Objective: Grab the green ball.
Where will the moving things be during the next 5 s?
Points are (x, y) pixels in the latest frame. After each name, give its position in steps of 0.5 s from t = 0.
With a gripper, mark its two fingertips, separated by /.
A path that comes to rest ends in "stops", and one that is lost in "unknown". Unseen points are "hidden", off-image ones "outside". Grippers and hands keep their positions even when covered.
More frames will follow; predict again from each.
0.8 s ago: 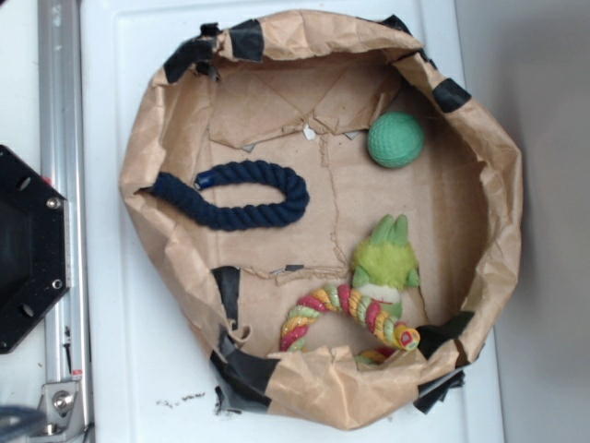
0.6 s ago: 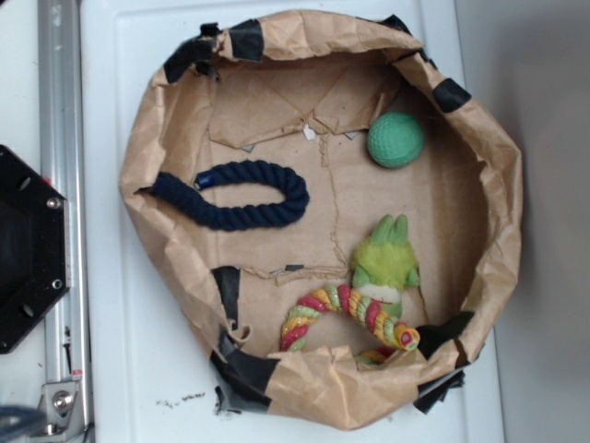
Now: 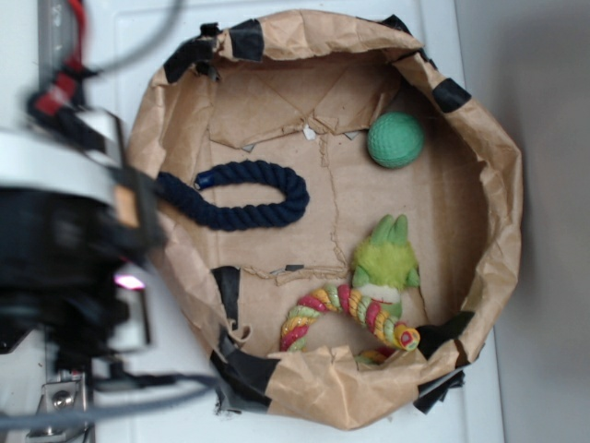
green dimpled ball: (395, 139) (395, 139) (395, 139) (395, 139) (395, 139) (395, 139) (398, 138) hidden hidden hidden (265, 192)
robot's right gripper: (128, 188)/(133, 308) (278, 199)/(302, 287) (299, 135)/(333, 215) (317, 108)/(355, 187) (352, 142)/(382, 219) (383, 140)/(409, 217) (368, 123)/(398, 199) (378, 124)/(407, 198) (394, 126)/(419, 192) (340, 122)/(357, 178) (262, 180)/(269, 243)

